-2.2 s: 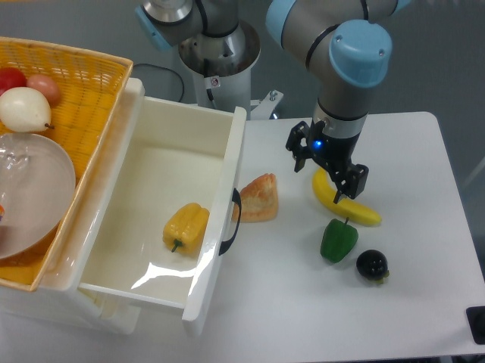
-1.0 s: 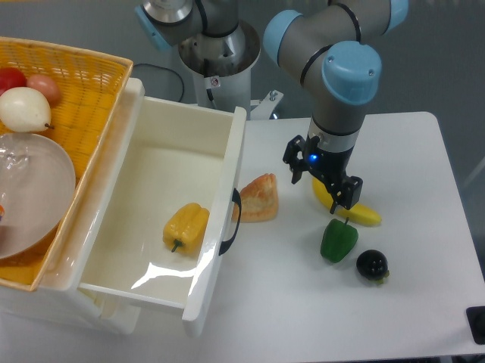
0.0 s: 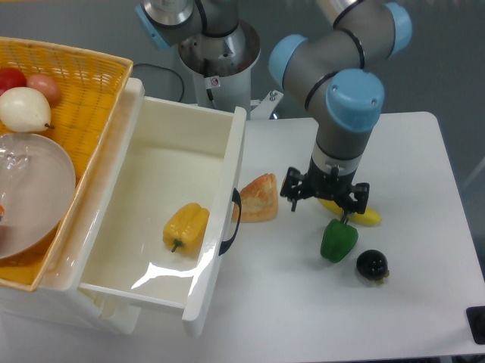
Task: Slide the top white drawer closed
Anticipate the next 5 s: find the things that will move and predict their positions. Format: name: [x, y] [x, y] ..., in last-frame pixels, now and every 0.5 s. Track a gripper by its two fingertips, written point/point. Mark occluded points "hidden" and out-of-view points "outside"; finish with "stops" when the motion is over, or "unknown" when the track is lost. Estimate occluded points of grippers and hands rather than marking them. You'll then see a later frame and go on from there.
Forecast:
white drawer with black handle: [164, 211] [164, 211] [164, 211] [164, 211] [164, 211] [162, 212] [155, 213] [150, 211] [147, 210] [142, 209] [137, 207]
yellow bell pepper: [186, 228] [186, 228] [186, 228] [186, 228] [186, 228] [184, 229] [178, 229] [172, 228] [169, 227] [164, 225] [159, 224]
white cabinet: [67, 208] [67, 208] [67, 208] [67, 208] [67, 208] [67, 208] [65, 208] [63, 207] [63, 207] [63, 207] [57, 205]
yellow wicker basket with plate and food: [42, 154] [42, 154] [42, 154] [42, 154] [42, 154] [42, 154] [41, 153] [39, 153] [39, 153] [39, 153] [32, 151]
gripper: [339, 218]/[294, 207] [326, 239]/[282, 236] [317, 246]/[273, 241] [309, 248]/[265, 242] [304, 247]/[261, 241] [297, 247]/[253, 240] [291, 245]/[247, 238] [282, 246]/[238, 237] [281, 240]/[238, 230] [278, 236]/[235, 227] [270, 232]/[227, 222]

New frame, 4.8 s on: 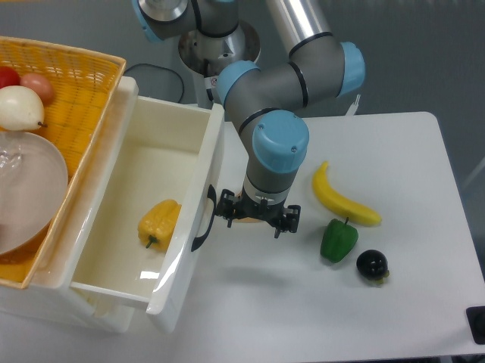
white drawer with black handle: [139, 207] [134, 206] [134, 206] [134, 206] [134, 206] [134, 206] [134, 206] [134, 206] [132, 204] [127, 203] [121, 201]
yellow bell pepper: [161, 225] [156, 223] [156, 223] [156, 223] [156, 223] [156, 223] [156, 223] [156, 223] [154, 222] [150, 220] [144, 219]
gripper: [275, 233]/[232, 224] [269, 232]/[226, 221] [302, 246]/[257, 238] [294, 250]/[250, 242] [279, 252]/[237, 242] [272, 250]/[231, 240] [268, 248]/[227, 237] [264, 247]/[223, 236] [260, 245]/[219, 232] [257, 242]/[216, 228] [252, 239]/[211, 225]

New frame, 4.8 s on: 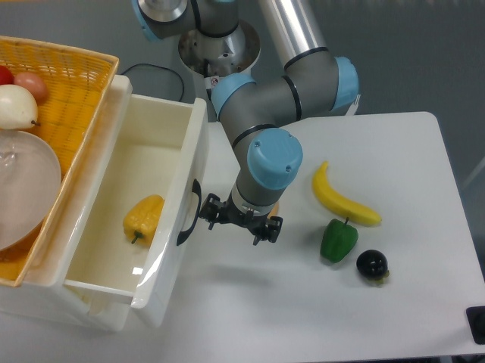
white drawer with black handle: [124, 201] [117, 199] [111, 197] [100, 194] [89, 191] [81, 190] [69, 189] [64, 188] stops
yellow bell pepper: [146, 219] [140, 218] [134, 216] [123, 214] [114, 212] [108, 211] hidden hidden hidden hidden hidden
gripper: [254, 240]/[213, 226] [248, 239]/[207, 224] [240, 238]/[199, 222] [229, 235]/[188, 218] [218, 231]/[178, 214] [209, 231]/[169, 212] [194, 229]/[155, 209] [190, 229]/[150, 209] [198, 232]/[158, 211] [244, 234]/[206, 210] [303, 217]/[266, 192]

